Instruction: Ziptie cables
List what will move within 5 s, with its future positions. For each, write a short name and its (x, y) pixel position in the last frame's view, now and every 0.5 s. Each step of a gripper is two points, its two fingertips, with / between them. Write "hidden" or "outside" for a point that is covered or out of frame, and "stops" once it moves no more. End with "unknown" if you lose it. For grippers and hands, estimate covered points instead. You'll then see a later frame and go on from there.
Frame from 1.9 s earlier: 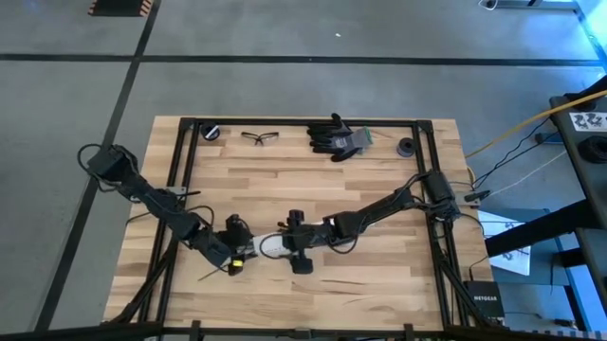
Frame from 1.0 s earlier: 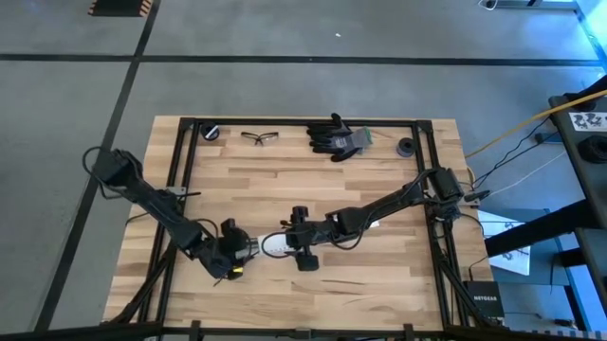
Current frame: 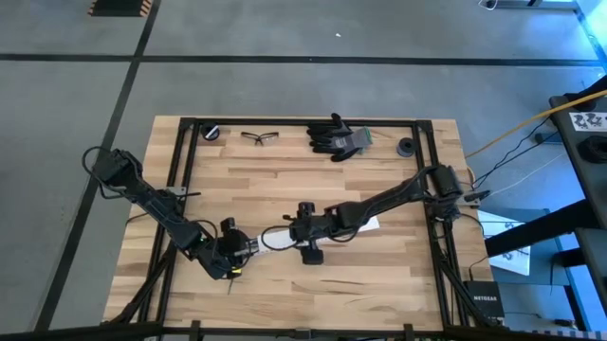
black zip tie: (236, 272) (240, 273) (244, 274) (249, 275) (249, 277) (249, 278) (236, 273) stops
robot's right gripper: (294, 247)/(292, 227) (289, 248)/(287, 235) (277, 251)/(275, 237) (274, 251)/(273, 235) (274, 255)/(273, 233) (275, 255)/(273, 234) (276, 256)/(274, 234) (278, 256)/(276, 235) (275, 256)/(273, 234) (285, 252)/(283, 234) (279, 250)/(277, 238)

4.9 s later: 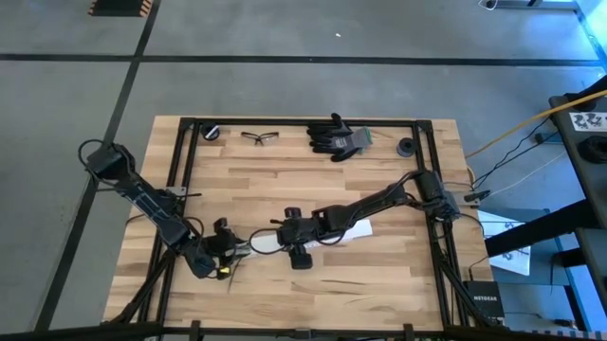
white slotted cable duct: (309, 237) (301, 241) (304, 236) (305, 238) (307, 237) (307, 236) (304, 236) (295, 241) (301, 240) stops
robot's left gripper: (246, 243)/(248, 254) (246, 244)/(247, 255) (248, 242)/(250, 255) (239, 245)/(240, 261) (245, 245)/(247, 259) (242, 246)/(244, 256) (242, 246)/(243, 256) (242, 247)/(243, 258) (243, 245)/(245, 259) (239, 242)/(241, 256) (235, 246)/(236, 258)
robot's right gripper: (281, 250)/(279, 237) (270, 254)/(268, 241) (267, 255)/(265, 237) (271, 255)/(268, 238) (272, 255)/(269, 238) (285, 248)/(282, 231) (284, 248)/(282, 235) (271, 253)/(269, 240) (268, 255)/(265, 236) (274, 253)/(271, 233) (292, 247)/(289, 227)

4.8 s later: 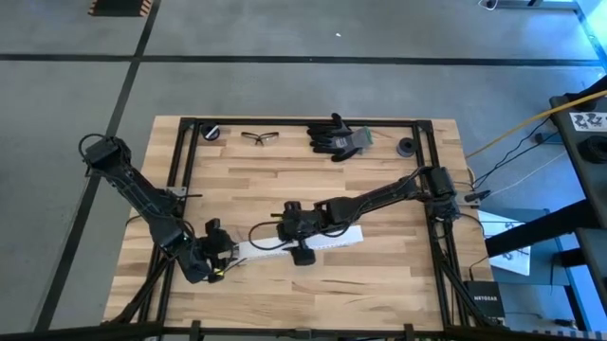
robot's left gripper: (237, 246)/(238, 258) (236, 244)/(237, 256) (235, 248)/(236, 260) (236, 252)/(236, 264) (238, 248)/(239, 260) (236, 243)/(238, 260) (231, 248)/(234, 269) (225, 254)/(227, 275) (225, 250)/(227, 272) (227, 253)/(230, 275) (238, 253)/(241, 275)
robot's right gripper: (282, 249)/(278, 229) (296, 246)/(293, 226) (296, 245)/(293, 225) (296, 244)/(293, 224) (296, 242)/(293, 222) (296, 241)/(293, 221) (296, 241)/(294, 221) (299, 240)/(298, 220) (295, 240)/(294, 220) stops

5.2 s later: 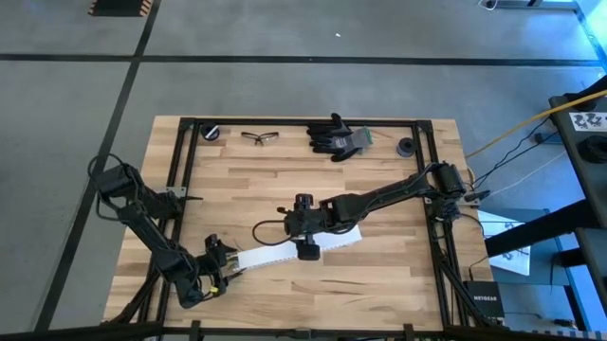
robot's right gripper: (291, 240)/(290, 219) (285, 247)/(284, 227) (290, 258)/(286, 238) (294, 255)/(291, 241) (287, 257)/(285, 244) (284, 258)/(282, 245) (284, 258)/(282, 245) (283, 259)/(281, 245) (283, 259)/(281, 245) (285, 263)/(283, 242) (282, 257)/(279, 234)

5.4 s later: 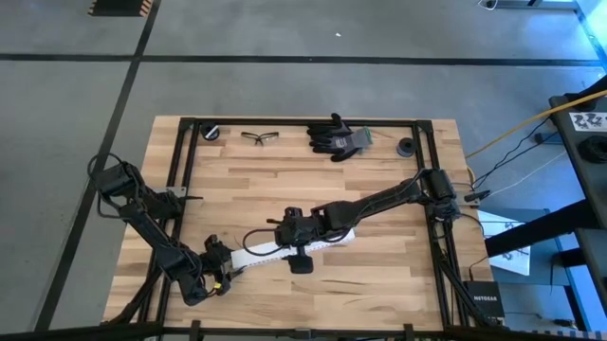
robot's left gripper: (238, 254)/(243, 272) (236, 252)/(240, 271) (234, 241)/(237, 261) (237, 225)/(240, 245) (241, 206)/(246, 225) (244, 198)/(248, 217) (239, 183)/(243, 202) (236, 175)/(242, 193) (240, 175)/(245, 193) (238, 179)/(238, 198) (236, 184)/(235, 202)
robot's right gripper: (283, 258)/(280, 235) (284, 258)/(281, 235) (281, 253)/(278, 229) (282, 244)/(279, 220) (287, 235)/(285, 212) (315, 218)/(318, 195) (336, 211)/(341, 190) (357, 204)/(360, 184) (365, 192)/(371, 173) (367, 198)/(371, 179) (371, 196)/(375, 177)

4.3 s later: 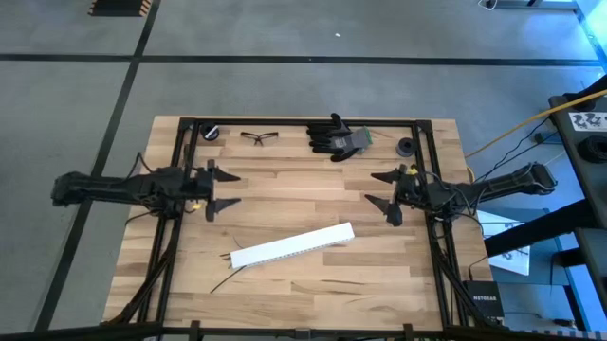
robot's right gripper: (366, 196)/(371, 177) (369, 199)/(373, 179) (378, 212)/(375, 189) (376, 206)/(374, 184) (374, 202)/(374, 181) stops

